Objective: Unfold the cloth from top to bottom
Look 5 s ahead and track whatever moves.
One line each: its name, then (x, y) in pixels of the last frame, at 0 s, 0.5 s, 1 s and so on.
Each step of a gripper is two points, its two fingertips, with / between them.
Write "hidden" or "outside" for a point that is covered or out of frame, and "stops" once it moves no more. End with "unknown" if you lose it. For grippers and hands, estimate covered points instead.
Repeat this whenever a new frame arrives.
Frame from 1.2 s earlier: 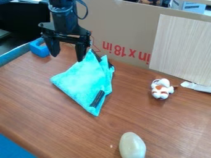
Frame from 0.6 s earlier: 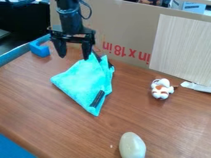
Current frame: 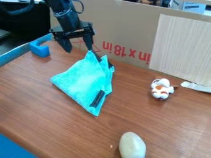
black robot gripper: (69, 53)/(90, 50) (70, 53)/(90, 50) (74, 52)/(94, 49) (78, 52)/(98, 49) (79, 52)/(98, 49) (81, 56)/(100, 53) (86, 56)/(95, 54) (89, 54)/(93, 52) (82, 52)/(85, 50) (68, 56)/(71, 54) (65, 77)/(68, 73)

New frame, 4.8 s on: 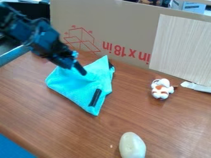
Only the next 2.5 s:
turquoise cloth: (83, 84) (85, 86) (84, 90) (81, 94) (79, 98) (76, 102)
black robot gripper: (70, 69)/(73, 66) (62, 88)/(64, 84) (60, 104)/(63, 99) (49, 112)/(53, 106) (39, 120)/(43, 114) (30, 127)/(35, 120)

